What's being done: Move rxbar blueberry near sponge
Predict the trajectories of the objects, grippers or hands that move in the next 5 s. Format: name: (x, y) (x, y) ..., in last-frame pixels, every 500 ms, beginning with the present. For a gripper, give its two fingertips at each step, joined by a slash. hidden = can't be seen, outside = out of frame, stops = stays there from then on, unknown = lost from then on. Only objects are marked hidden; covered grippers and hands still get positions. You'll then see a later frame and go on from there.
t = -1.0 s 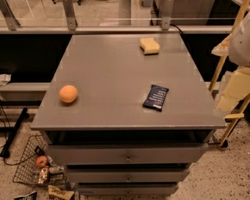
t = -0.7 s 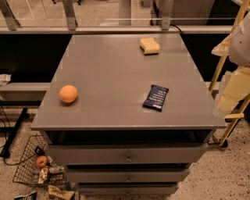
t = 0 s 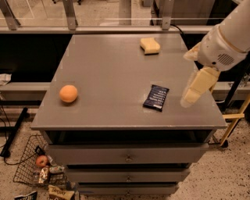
dark blue RXBAR snack bar: (156, 98) (156, 98) (156, 98) (156, 98) (155, 98) (155, 100) (166, 94) (177, 86) (178, 79) (177, 55) (175, 43)
robot gripper with yellow fingers: (184, 104)/(185, 57) (162, 106)/(166, 66) (154, 112)/(160, 75) (151, 114)/(157, 80) (149, 112)/(154, 83) (148, 108)/(151, 87) (162, 91)/(163, 81) (177, 74)/(175, 72) (178, 67)/(176, 64) (177, 44)/(176, 41) (176, 32)/(174, 30)

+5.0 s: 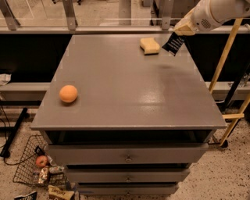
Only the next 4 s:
dark blue RXBAR snack bar: (175, 43) (171, 47) (168, 52) (164, 55) (159, 54) (158, 54) (157, 55) (157, 59) (157, 59)
robot gripper with yellow fingers: (176, 32)/(174, 30) (171, 37)/(170, 34) (167, 41)/(166, 39) (163, 45)/(163, 42) (159, 43)/(157, 41) (158, 44)/(157, 42) (157, 46)/(156, 43) (152, 54)/(157, 38) (151, 58)/(160, 34)

